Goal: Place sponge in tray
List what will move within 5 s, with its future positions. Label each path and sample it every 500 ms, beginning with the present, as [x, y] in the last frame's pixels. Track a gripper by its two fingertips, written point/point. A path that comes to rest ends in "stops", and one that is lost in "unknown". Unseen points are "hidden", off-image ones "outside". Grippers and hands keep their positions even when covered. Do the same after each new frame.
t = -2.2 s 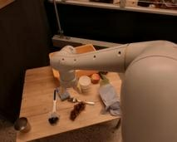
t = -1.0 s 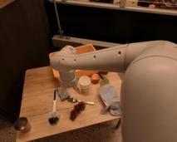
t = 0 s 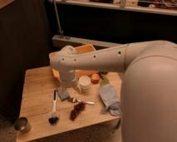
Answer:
robot's right gripper: [63, 93]/[80, 91] [59, 89]/[76, 84] [58, 89]/[73, 82] [54, 91]/[68, 83] [53, 91]/[67, 83] [51, 90]/[64, 82] [53, 93]/[65, 85] [53, 96]/[65, 88] [53, 98]/[65, 91] [54, 97]/[66, 90] [55, 92]/[68, 85]

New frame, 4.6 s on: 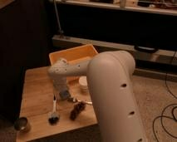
blue-grey sponge: [63, 94] [63, 94] [63, 94] [63, 94] [64, 93] [63, 94] [64, 92] [67, 86] [71, 70] [73, 62] [73, 60]
robot's right gripper: [55, 95]/[67, 88] [54, 92]/[67, 85] [55, 94]/[67, 86] [54, 94]/[66, 87] [54, 95]/[64, 89] [59, 93]/[61, 92] [60, 92]/[61, 91] [64, 84]/[65, 83] [68, 67]/[69, 67] [72, 56]/[73, 56] [72, 56]/[73, 55]

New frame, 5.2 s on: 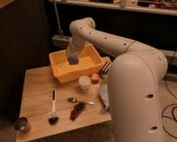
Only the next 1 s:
blue-grey sponge: [73, 59] [74, 61] [86, 64]
robot's right gripper: [72, 56]/[74, 55] [69, 58]/[79, 56] [78, 61]/[92, 60]

